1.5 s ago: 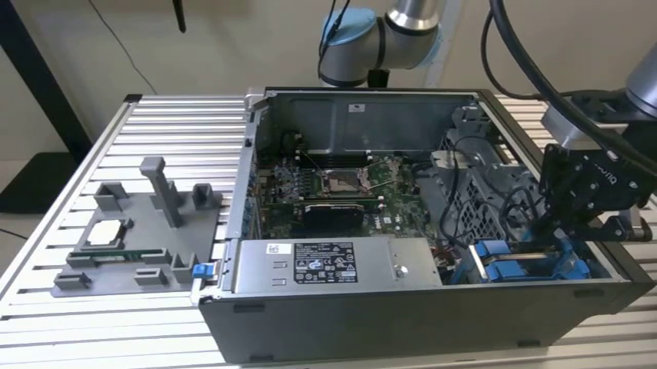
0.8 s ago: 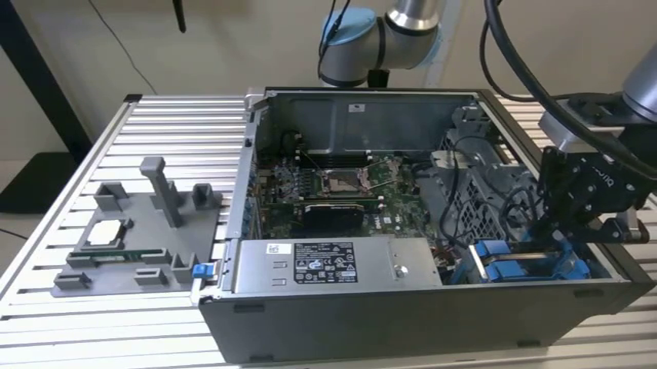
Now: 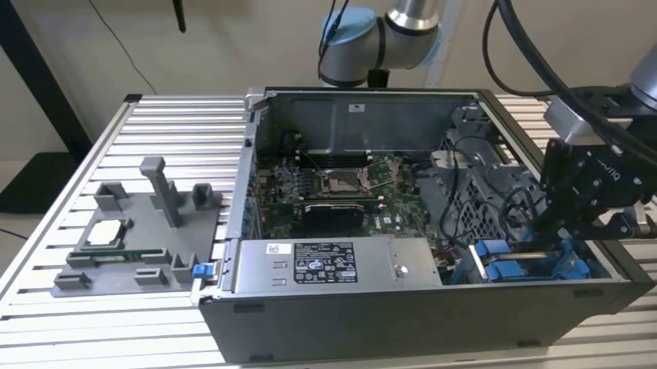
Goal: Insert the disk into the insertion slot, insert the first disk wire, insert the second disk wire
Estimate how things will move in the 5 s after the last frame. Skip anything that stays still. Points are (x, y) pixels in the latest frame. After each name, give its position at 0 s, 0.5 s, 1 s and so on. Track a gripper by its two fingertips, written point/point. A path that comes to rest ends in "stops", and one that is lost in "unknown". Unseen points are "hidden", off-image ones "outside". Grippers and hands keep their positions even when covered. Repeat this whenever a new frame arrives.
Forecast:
gripper: (535, 197)/(576, 257) (539, 191)/(582, 250) (543, 183)/(588, 243) (544, 177)/(589, 236) (549, 175)/(594, 234) (554, 173)/(599, 231) (558, 170)/(602, 228) (559, 170)/(604, 228) (559, 171)/(602, 229) (556, 168)/(597, 227) (555, 168)/(595, 226)

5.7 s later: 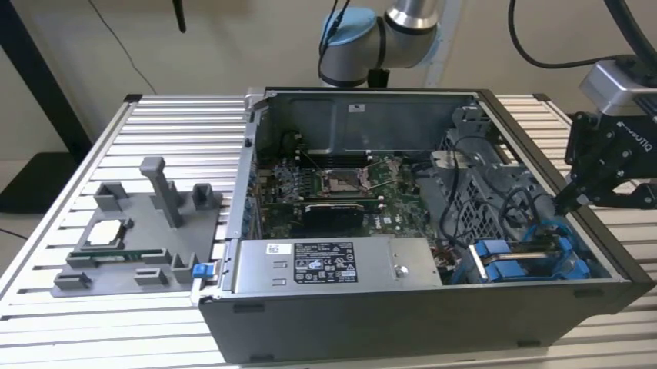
gripper: (555, 168)/(595, 226) (555, 168)/(595, 226) (555, 168)/(595, 226) (566, 202)/(566, 202) (556, 168)/(596, 227) (558, 168)/(600, 227) (559, 169)/(602, 227) (559, 172)/(602, 231) (563, 184)/(593, 226) (571, 210)/(571, 210) (571, 211)/(571, 211)

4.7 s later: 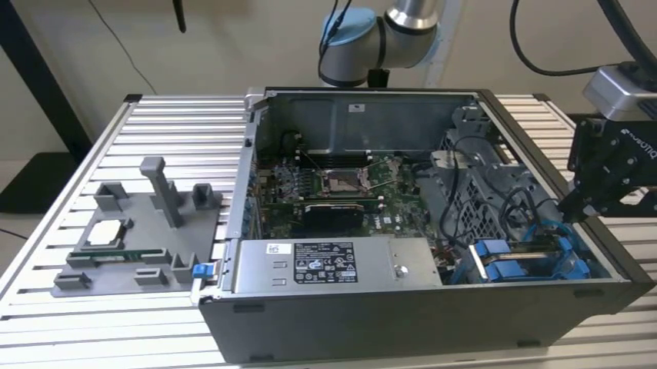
black disk wire: (526, 210) (526, 210) (526, 210) (526, 210) (524, 208) (521, 207) (519, 205) (516, 205) (513, 205) stops
gripper: (571, 210)/(571, 210) (571, 211)/(571, 211) (571, 212)/(571, 212) (571, 210)/(571, 210) (565, 207)/(565, 207) (561, 202)/(561, 202) (554, 198)/(554, 198) (543, 197)/(543, 197) (531, 197)/(531, 197) (528, 199)/(528, 199) (527, 202)/(527, 202)

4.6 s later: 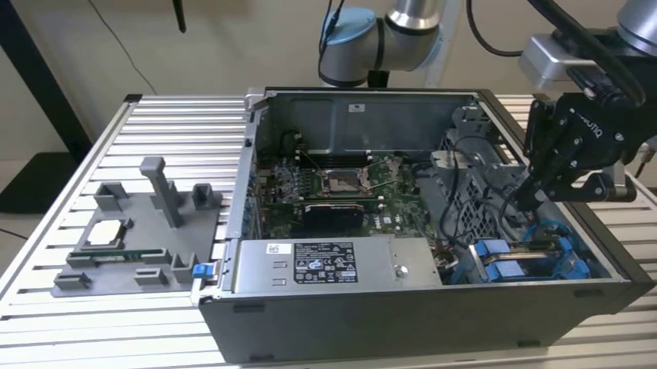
gripper: (527, 200)/(527, 200) (527, 203)/(527, 203) (525, 208)/(525, 208) (525, 214)/(525, 214) (527, 223)/(527, 223) (528, 227)/(528, 227) stops

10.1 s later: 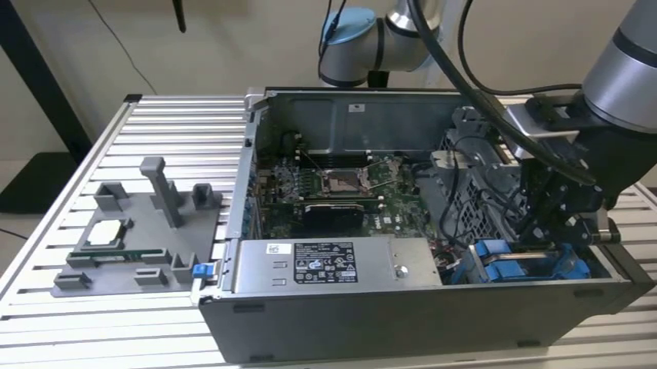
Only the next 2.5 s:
gripper: (529, 233)/(529, 233) (528, 235)/(528, 235) (526, 238)/(526, 238) (520, 195)/(556, 257) (525, 188)/(563, 250) (531, 178)/(571, 241)

